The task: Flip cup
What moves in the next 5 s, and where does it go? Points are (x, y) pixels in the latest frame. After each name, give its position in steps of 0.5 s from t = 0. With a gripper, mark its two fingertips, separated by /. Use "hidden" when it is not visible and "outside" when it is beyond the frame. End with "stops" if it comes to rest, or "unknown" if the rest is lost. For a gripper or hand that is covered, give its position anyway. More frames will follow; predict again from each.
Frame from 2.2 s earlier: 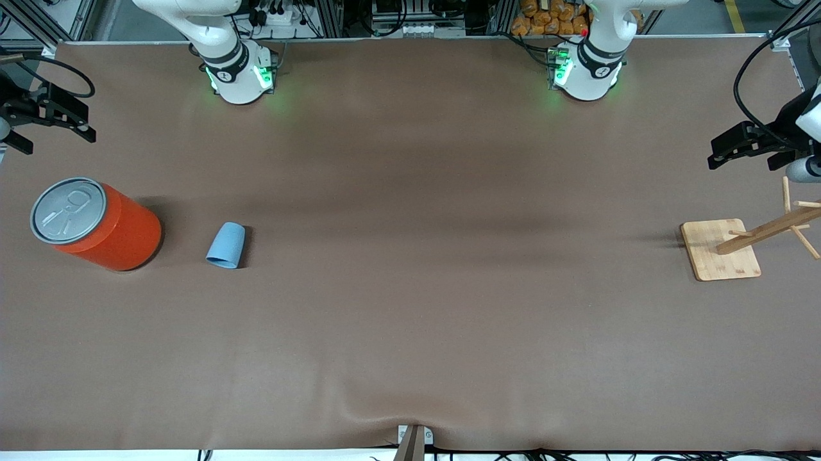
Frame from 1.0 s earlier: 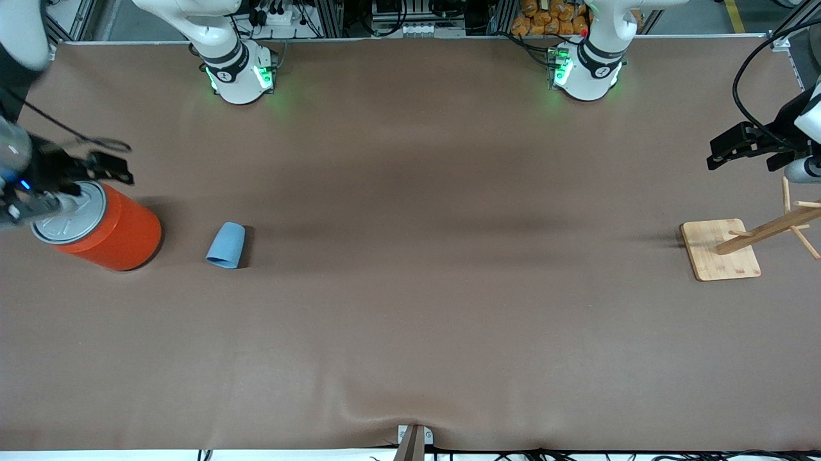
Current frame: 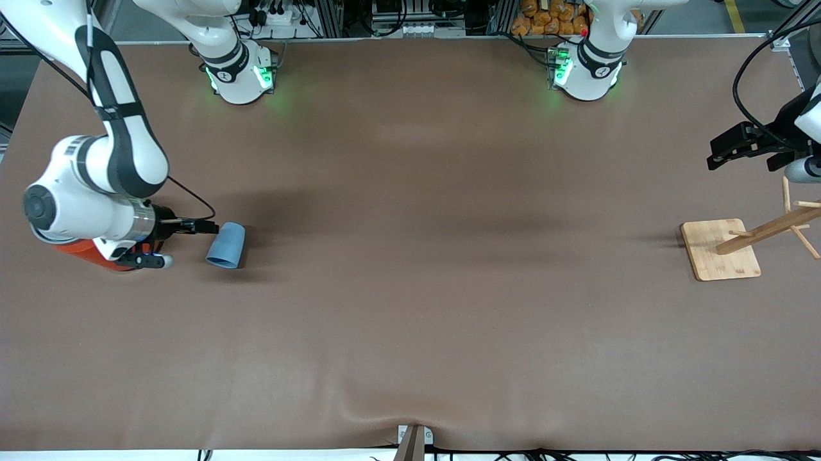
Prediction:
light blue cup: (227, 245) (228, 245) (233, 245) (250, 245) (326, 255) (394, 256) (433, 238) stops
robot's left gripper: (711, 165)/(766, 166) (711, 166)/(766, 166) (711, 166)/(767, 166) (712, 166)/(767, 166) (712, 166)/(767, 166) (713, 166)/(768, 166) (713, 166)/(768, 166) (713, 166)/(768, 166) (712, 197)/(761, 194) (624, 243)/(654, 240) (552, 234)/(579, 232)
robot's right gripper: (186, 229)/(216, 230) (204, 240)/(233, 242) (218, 249)/(243, 250) (226, 249)/(252, 244) (313, 258)/(339, 237) (395, 275)/(402, 246) (444, 244)/(443, 219) (441, 247)/(442, 223) (441, 250)/(442, 221) (442, 248)/(444, 219) (439, 223)/(443, 192)

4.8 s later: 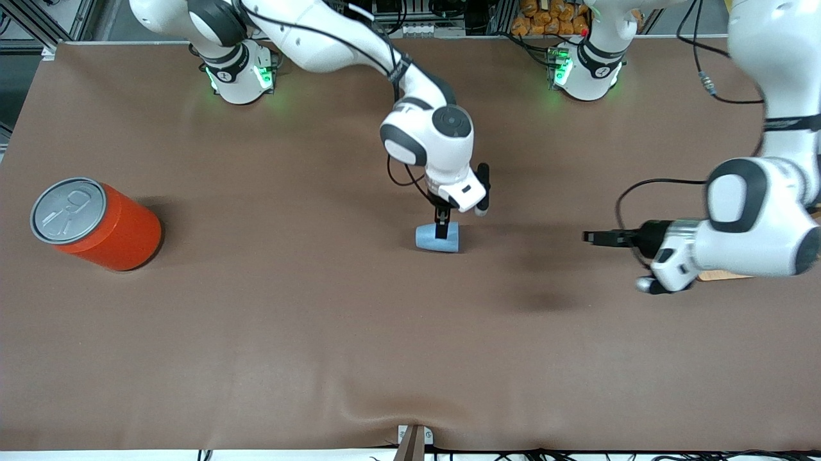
light blue cup: (437, 236) (437, 236) (437, 236) (438, 236) (438, 236) (449, 242) (464, 251) (516, 268) (591, 288) hidden hidden
robot's left gripper: (585, 237)/(613, 235) (527, 224)/(551, 222) (472, 222)/(496, 220) (444, 234)/(468, 230) (428, 232)/(450, 227) (431, 239)/(440, 238) (445, 249)/(448, 249) (493, 274)/(496, 274) (582, 298)/(585, 298) (612, 302)/(615, 302) (600, 292)/(603, 292)
robot's right gripper: (440, 237)/(442, 206) (409, 234)/(419, 199) (258, 301)/(294, 266) (121, 292)/(169, 266) (93, 210)/(140, 216) (90, 170)/(134, 179) (72, 160)/(118, 171) (64, 158)/(112, 169) (65, 157)/(113, 168) stops

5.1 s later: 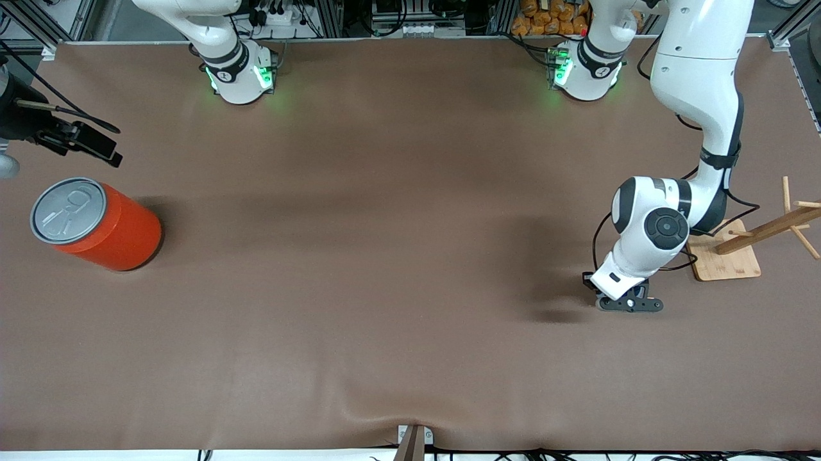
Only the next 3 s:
robot's left gripper: (598, 291)/(603, 291) (600, 295)/(631, 296) (625, 270)/(668, 271) (686, 218)/(735, 223) (661, 192)/(713, 198) (686, 164)/(741, 170) (685, 158)/(740, 164)

